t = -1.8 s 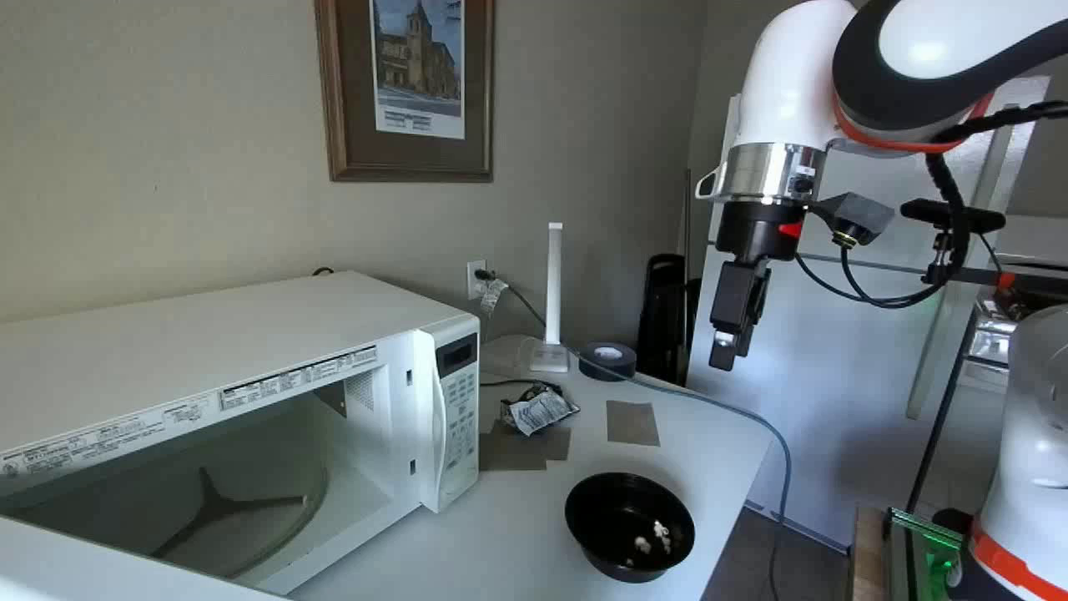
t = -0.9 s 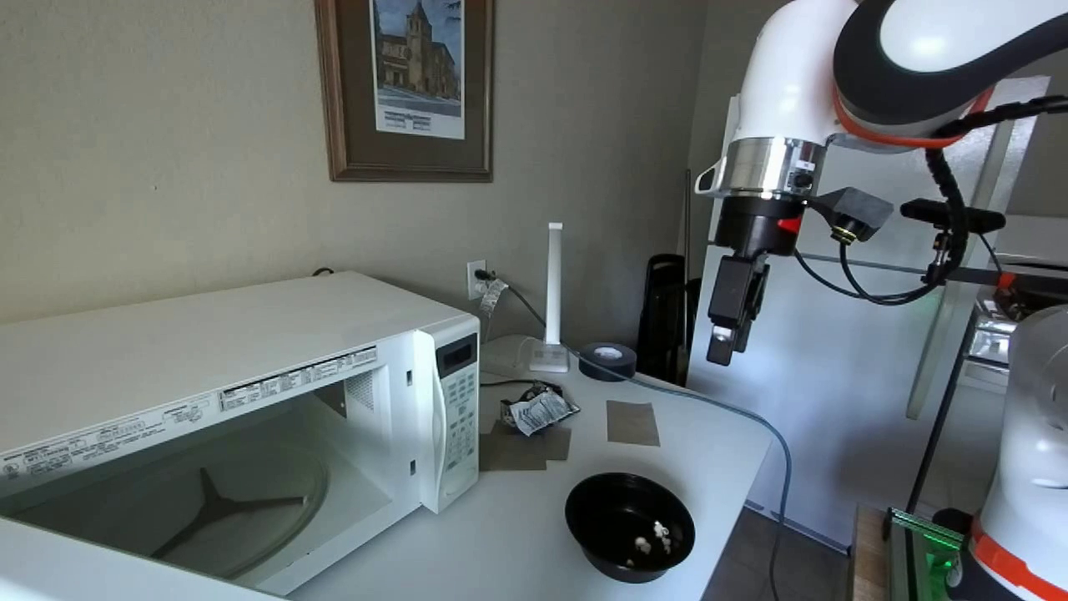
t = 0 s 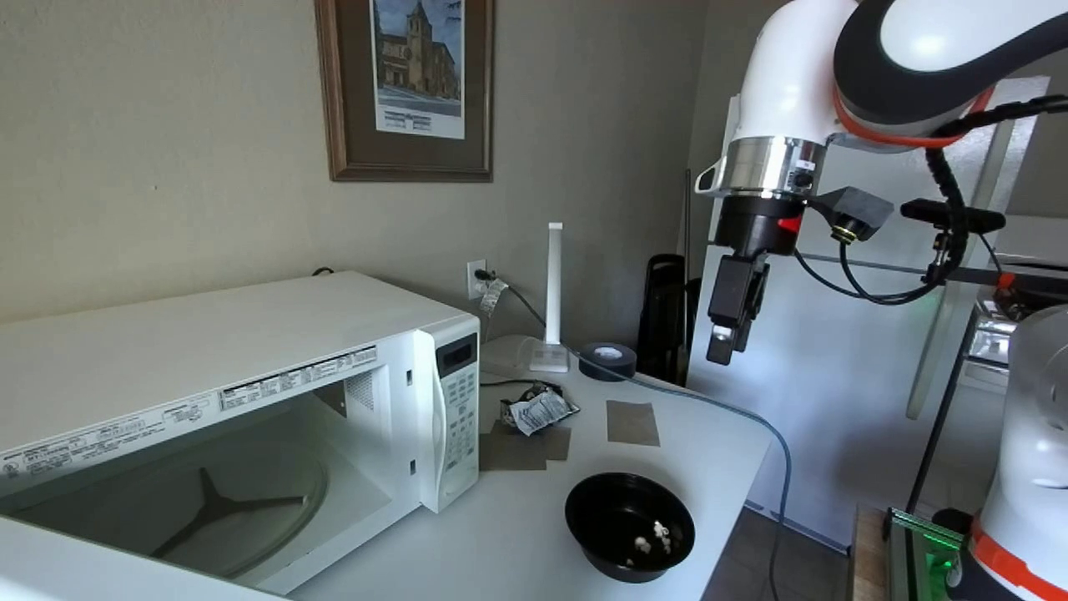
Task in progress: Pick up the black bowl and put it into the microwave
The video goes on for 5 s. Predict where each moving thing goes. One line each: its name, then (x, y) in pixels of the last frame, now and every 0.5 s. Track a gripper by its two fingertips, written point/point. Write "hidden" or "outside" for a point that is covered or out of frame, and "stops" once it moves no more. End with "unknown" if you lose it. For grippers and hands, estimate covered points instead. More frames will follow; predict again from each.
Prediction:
gripper: (732, 352)/(716, 364) (720, 357)/(699, 370) (719, 355)/(695, 367) (686, 380)/(665, 394) (668, 410)/(654, 429) (665, 417)/(651, 437) (667, 427)/(655, 448) (665, 446)/(654, 470) (657, 465)/(650, 491) (650, 472)/(645, 498) (644, 489)/(641, 507)

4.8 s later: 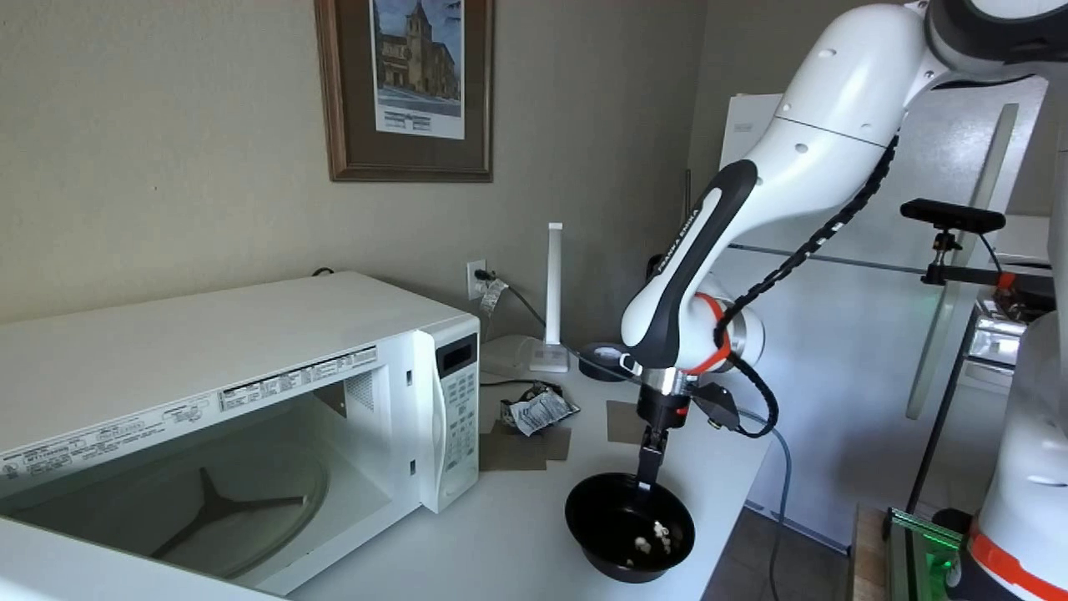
black bowl: (629, 528) (631, 529) (633, 530) (631, 532) (607, 537) (569, 541) (549, 541) (549, 540) (540, 534) (489, 512) (433, 525)
gripper: (646, 485)/(642, 504) (642, 494)/(639, 509) (638, 502)/(637, 504) (637, 504)/(637, 506) (619, 506)/(618, 508) (580, 514)/(579, 516) (568, 513)/(566, 514) (568, 513)/(567, 514) (565, 507)/(564, 508) (524, 487)/(522, 488) (485, 504)/(481, 505)

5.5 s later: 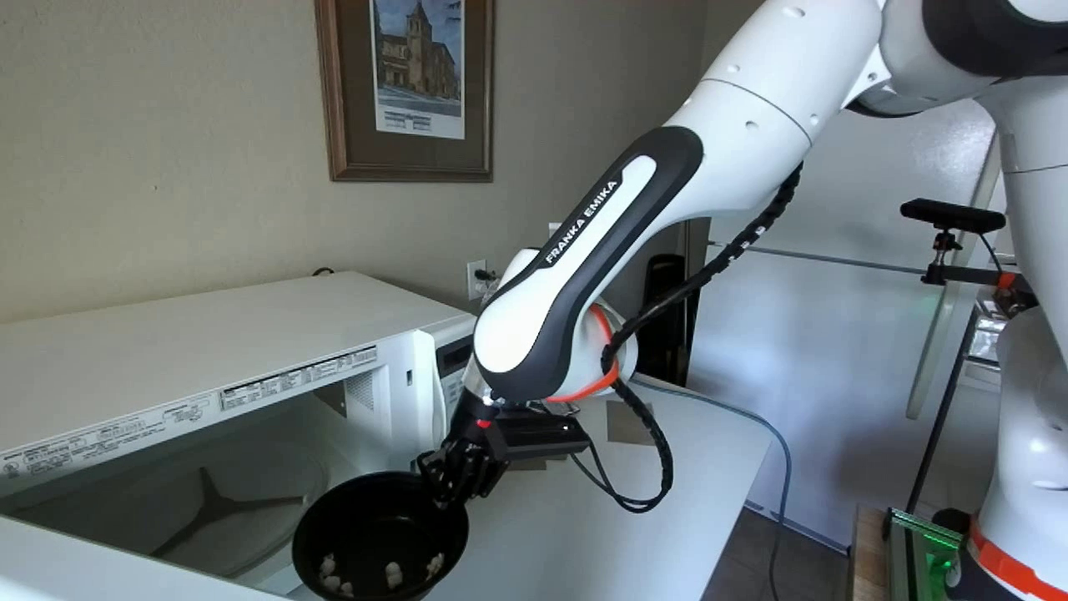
black bowl: (379, 541) (348, 533) (317, 526) (318, 519) (311, 517) (297, 517) (284, 516) (273, 522) (252, 520) (243, 519) (241, 519)
gripper: (444, 522)/(440, 523) (399, 534)/(395, 535) (386, 517)/(381, 517) (387, 510)/(383, 510) (379, 513)/(375, 513) (373, 523)/(368, 523) (357, 522)/(352, 521) (345, 533)/(340, 532) (323, 533)/(318, 532) (312, 526)/(301, 523) (324, 523)/(276, 506)

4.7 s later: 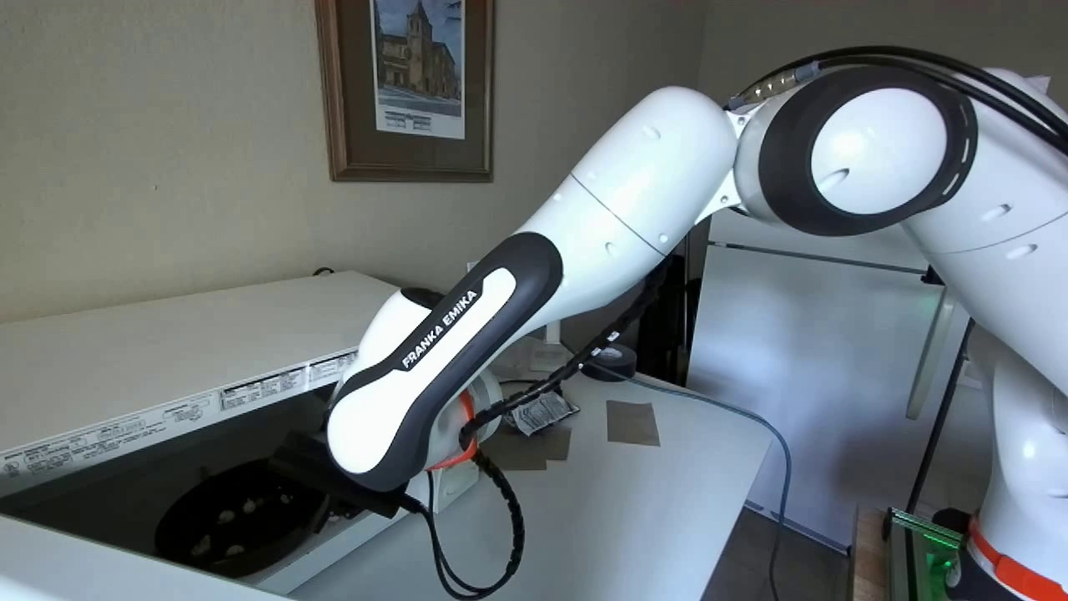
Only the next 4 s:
gripper: (317, 527)/(288, 516) (332, 521)/(268, 499) (329, 507)/(260, 489) (324, 493)/(249, 489) (352, 475)/(285, 490) (368, 458)/(310, 482) (392, 441)/(343, 468) (423, 430)/(381, 455) (462, 413)/(428, 433)

